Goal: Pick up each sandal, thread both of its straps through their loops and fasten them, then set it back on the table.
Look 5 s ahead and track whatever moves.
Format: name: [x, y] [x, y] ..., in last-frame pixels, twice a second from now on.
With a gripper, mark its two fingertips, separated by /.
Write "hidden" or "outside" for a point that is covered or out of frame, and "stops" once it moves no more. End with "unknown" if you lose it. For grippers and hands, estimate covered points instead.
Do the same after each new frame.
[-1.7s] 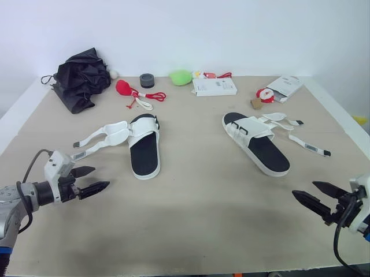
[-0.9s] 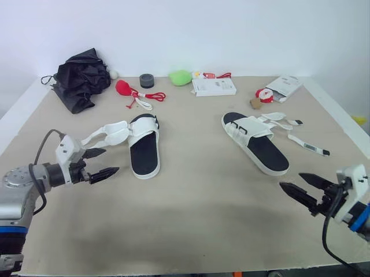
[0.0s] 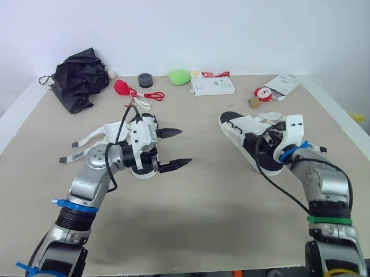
white and black strap sandal: [254, 141] [251, 138] [248, 136] [247, 134] [248, 133] [220, 178] [214, 176] [213, 177] [214, 175] stops
left gripper: [193, 159]/[183, 132] [190, 157]/[180, 130] [187, 154]/[176, 128] [185, 152]/[174, 127] [183, 151]/[171, 126] [172, 161]/[169, 133] [172, 167]/[172, 165] [177, 174]/[176, 171] [177, 174]/[177, 172] [178, 174]/[178, 171] [180, 175]/[180, 172]
right gripper: [243, 143]/[246, 134] [234, 138]/[239, 131] [224, 134]/[233, 128] [222, 131]/[231, 127] [232, 129]/[237, 130] [214, 194]/[217, 190] [210, 193]/[213, 190] [210, 195]/[214, 191] [214, 191]/[218, 187] stops

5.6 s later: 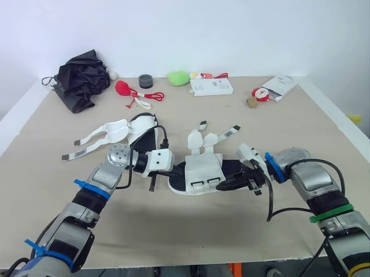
left gripper: [183, 175]/[183, 173] [185, 180]/[185, 177] [184, 182]/[184, 179] stops
right gripper: [216, 188]/[219, 185] [215, 188]/[219, 184] [214, 188]/[218, 184] [213, 179]/[218, 175] [212, 165]/[218, 160] [210, 151]/[217, 145] [200, 135]/[204, 136] [196, 122]/[199, 125] [204, 117]/[206, 120] [204, 128]/[206, 131] [202, 143]/[205, 147]

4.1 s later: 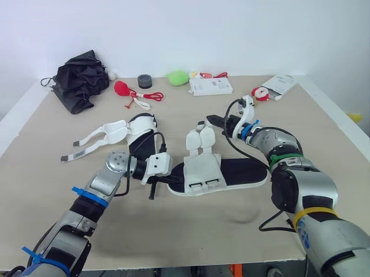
right gripper: [206, 117]/[208, 119] [204, 131]/[206, 135] [201, 145]/[204, 150] [200, 160]/[204, 166] [205, 175]/[208, 183] [215, 180]/[220, 198] [233, 207]/[238, 230] [218, 217]/[213, 231] [208, 224]/[204, 230] [211, 219]/[209, 221] [229, 193]/[227, 195]

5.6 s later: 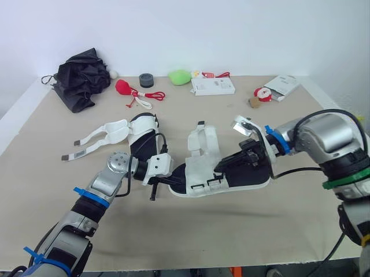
right gripper: [216, 170]/[214, 170] [208, 159]/[207, 159] [208, 161]/[206, 162] [208, 168]/[207, 169] [209, 174]/[207, 175] [209, 176]/[208, 177] [209, 176]/[208, 177] [210, 176]/[209, 177] [212, 175]/[210, 176] [210, 171]/[208, 173] [209, 168]/[207, 170]

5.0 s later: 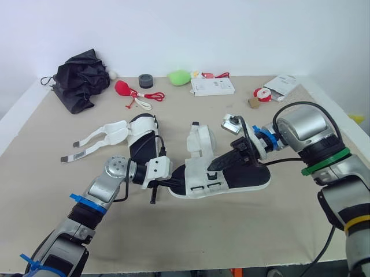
right gripper: [209, 168]/[207, 170] [210, 172]/[209, 173] [209, 176]/[208, 177] [210, 177]/[208, 178] [212, 184]/[210, 186] [213, 188]/[209, 192] [214, 192]/[209, 199] [216, 193]/[210, 202] [218, 194]/[212, 201] [214, 195]/[211, 197] [215, 195]/[212, 196]

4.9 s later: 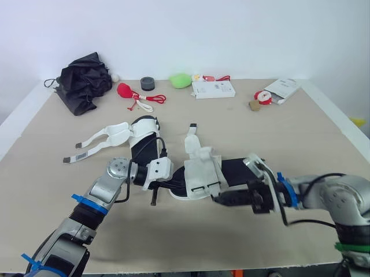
white and black strap sandal: [216, 175] [217, 177] [219, 178] [221, 180] [221, 180] [222, 180] [222, 181] [220, 181] stops
right gripper: [215, 199]/[213, 200] [213, 181]/[211, 181] [211, 163]/[209, 162] [209, 145]/[207, 144] [209, 141]/[204, 138] [209, 138]/[202, 132] [202, 135]/[194, 128] [186, 133]/[180, 128] [183, 141]/[178, 137] [180, 139]/[176, 136] [180, 132]/[176, 128]

